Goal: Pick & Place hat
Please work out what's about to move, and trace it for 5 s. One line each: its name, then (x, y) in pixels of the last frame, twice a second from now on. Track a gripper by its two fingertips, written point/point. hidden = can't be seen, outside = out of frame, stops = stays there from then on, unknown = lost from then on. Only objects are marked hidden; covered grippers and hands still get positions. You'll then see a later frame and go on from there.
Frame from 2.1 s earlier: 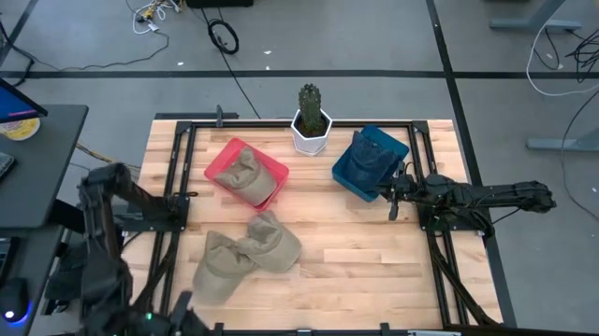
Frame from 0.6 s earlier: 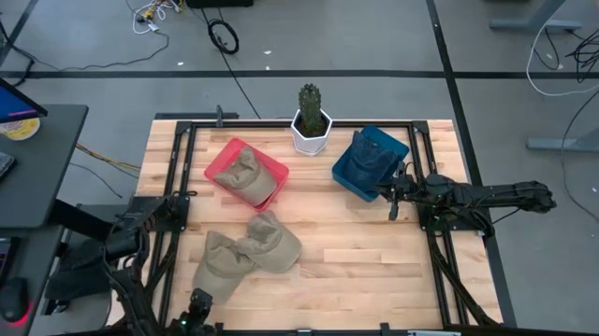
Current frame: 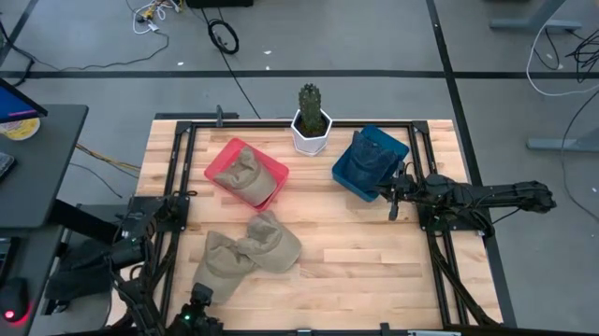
khaki baseball cap: (223, 266) (224, 261) (224, 262) (244, 292) (276, 301) (290, 266) (303, 231) (284, 200) (264, 170) (246, 145) (237, 145)
khaki baseball cap: (271, 243) (272, 242) (273, 240) (283, 255) (304, 260) (307, 258) stops
robot's left gripper: (209, 290)/(206, 298) (209, 284)/(207, 288) (209, 289)/(209, 290) (225, 310)/(225, 311) (251, 308)/(251, 308) (266, 275)/(266, 275) (281, 243)/(281, 243) (281, 224)/(281, 224) (238, 178)/(238, 179) (204, 152)/(204, 153) (207, 148)/(208, 149)

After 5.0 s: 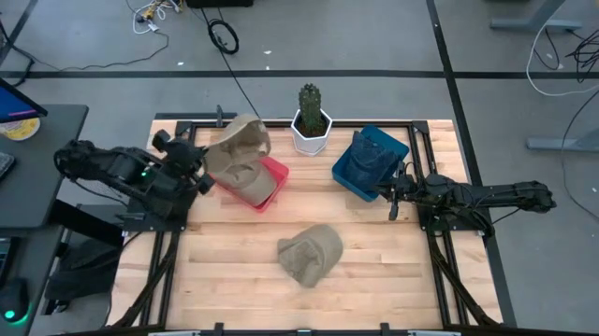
khaki baseball cap: (237, 145) (238, 156) (246, 169) (257, 182) (271, 201) (271, 201) (271, 201) (271, 201) (268, 194) (258, 177) (249, 161)
robot's left gripper: (207, 148)/(208, 149) (217, 156)/(218, 157) (228, 178)/(229, 180) (241, 187)/(244, 194) (244, 179)/(248, 191) (255, 170)/(257, 184) (261, 162)/(263, 178) (266, 168)/(268, 181) (265, 177)/(265, 178) (252, 163)/(253, 164) (237, 143)/(238, 144)

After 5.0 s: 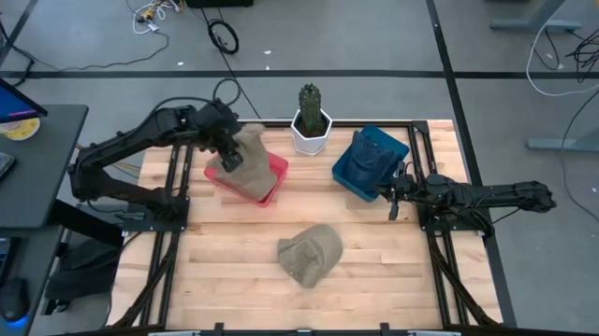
khaki baseball cap: (249, 161) (251, 161) (252, 162) (252, 167) (248, 170) (248, 171) stops
robot's left gripper: (237, 143)/(238, 144) (240, 142)/(241, 143) (247, 149)/(247, 150) (253, 160)/(254, 162) (235, 160)/(236, 161) (234, 162)/(235, 163) (234, 169)/(235, 171) (238, 175)/(239, 176) (235, 170)/(240, 177) (236, 167)/(241, 174) (246, 163)/(250, 171)

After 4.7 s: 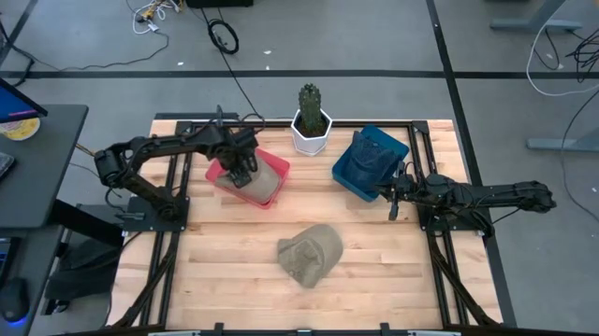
robot's left gripper: (237, 166)/(241, 174) (251, 163)/(255, 172) (229, 162)/(234, 171) (240, 167)/(245, 176) (249, 170)/(254, 179) (253, 170)/(258, 178) (253, 176)/(258, 184) (252, 172)/(257, 180) (273, 211)/(273, 223) (288, 238)/(286, 250) (304, 242)/(299, 252)

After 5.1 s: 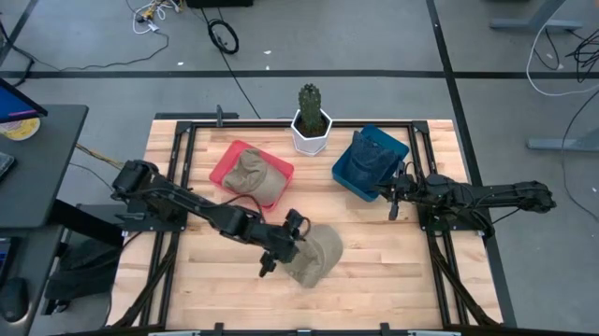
khaki baseball cap: (311, 255) (311, 255) (311, 255) (312, 255) (310, 244) (304, 225) (290, 203) (264, 177) (256, 172) stops
robot's left gripper: (305, 241)/(299, 251) (316, 243)/(308, 250) (316, 244)/(308, 251) (317, 247)/(309, 255) (319, 251)/(318, 252) (314, 229)/(314, 229) (301, 194)/(301, 194) (265, 165)/(265, 166) (254, 160)/(254, 160) stops

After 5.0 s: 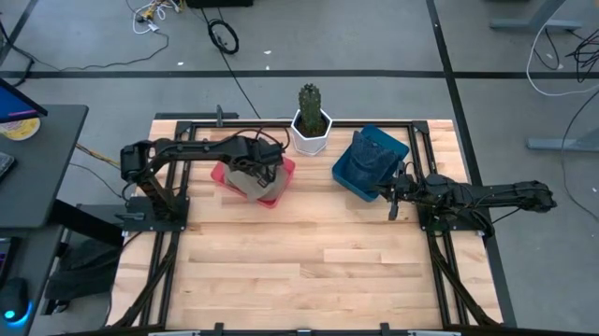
robot's left gripper: (253, 163)/(253, 164) (253, 157)/(258, 162) (260, 175)/(261, 178) (252, 187)/(252, 187) (259, 182)/(259, 182) (253, 190)/(253, 190) (263, 175)/(263, 175) (247, 162)/(247, 162) (245, 172)/(245, 172) (250, 168)/(250, 168) (262, 161)/(262, 162)

